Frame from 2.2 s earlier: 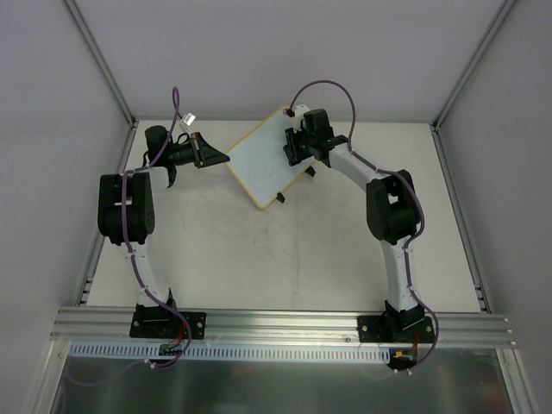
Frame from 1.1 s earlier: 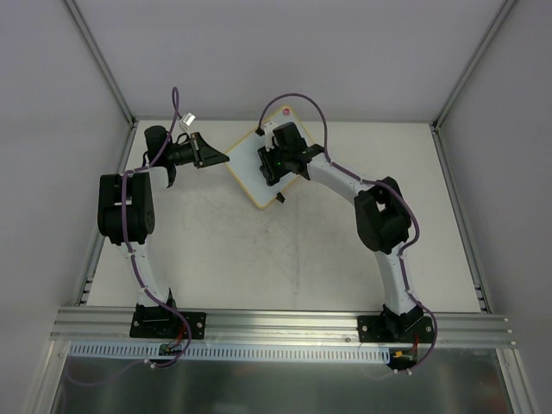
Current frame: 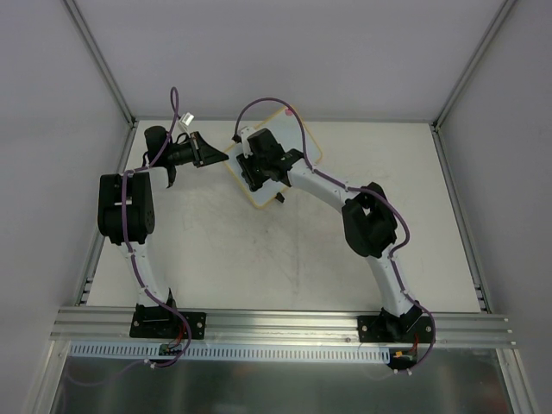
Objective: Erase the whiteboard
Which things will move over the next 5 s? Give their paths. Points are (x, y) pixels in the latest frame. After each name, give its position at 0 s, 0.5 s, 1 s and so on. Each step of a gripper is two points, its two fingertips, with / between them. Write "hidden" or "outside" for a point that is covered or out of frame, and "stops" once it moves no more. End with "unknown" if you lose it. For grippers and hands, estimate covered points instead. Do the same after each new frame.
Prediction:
black bone-shaped eraser: (248, 179) (246, 168) (250, 160) (258, 175) (263, 186) (272, 181) (284, 169) (280, 173) (274, 181) (274, 178) (278, 170)
robot's right gripper: (247, 179)/(252, 176) (238, 155)/(244, 152) (247, 160)/(252, 156) (255, 175)/(260, 171) (261, 187)/(266, 184) (263, 189)/(269, 185) (281, 169)/(286, 167) (279, 170)/(284, 168) (270, 183)/(275, 180) (267, 185)/(272, 183) (270, 180)/(275, 178)

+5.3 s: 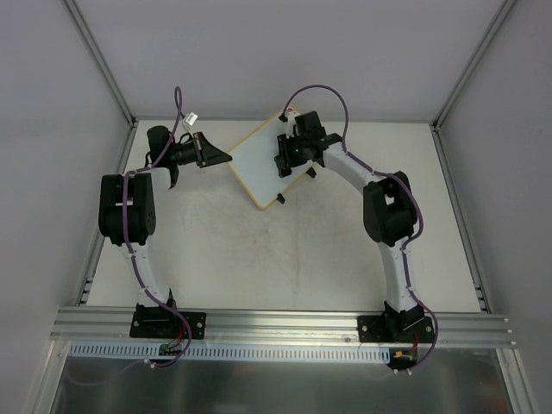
black bone-shaped eraser: (280, 165) (279, 163) (256, 180) (253, 193) (278, 173) (289, 163) (287, 167) (280, 174) (277, 176) (291, 171) (311, 176)
robot's right gripper: (277, 165)/(283, 163) (277, 161)/(282, 159) (252, 181)/(258, 178) (249, 195)/(254, 192) (275, 172)/(280, 170) (287, 162)/(293, 160) (285, 166)/(291, 164) (276, 175)/(282, 173) (273, 180)/(278, 179) (290, 149)/(296, 147) (308, 175)/(314, 174)

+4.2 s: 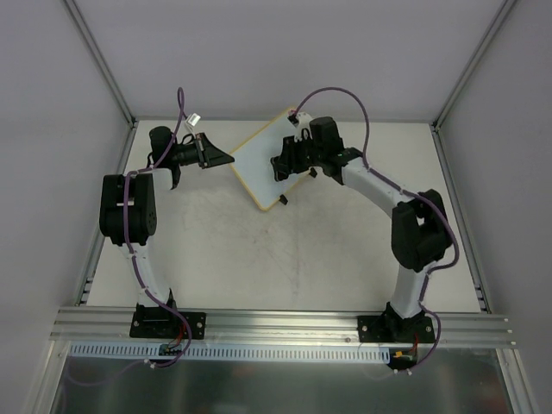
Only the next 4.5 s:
black bone-shaped eraser: (277, 168) (298, 173) (317, 180) (329, 199) (340, 216) (332, 221) (328, 220) stops
robot's left gripper: (235, 159)/(235, 159) (235, 159)/(235, 159) (234, 164)/(236, 162) (223, 160)/(228, 158) (203, 170)/(214, 164) (186, 188)/(205, 176) (180, 197)/(201, 185) (180, 202)/(201, 191) (182, 211)/(203, 204) (185, 219)/(206, 214)
robot's right gripper: (274, 169)/(279, 167) (297, 164)/(303, 162) (314, 177)/(321, 175) (340, 196)/(347, 196) (336, 210)/(343, 211) (327, 219)/(334, 219) (325, 216)/(338, 217) (337, 208)/(351, 209) (351, 217)/(366, 217) (353, 224)/(368, 224)

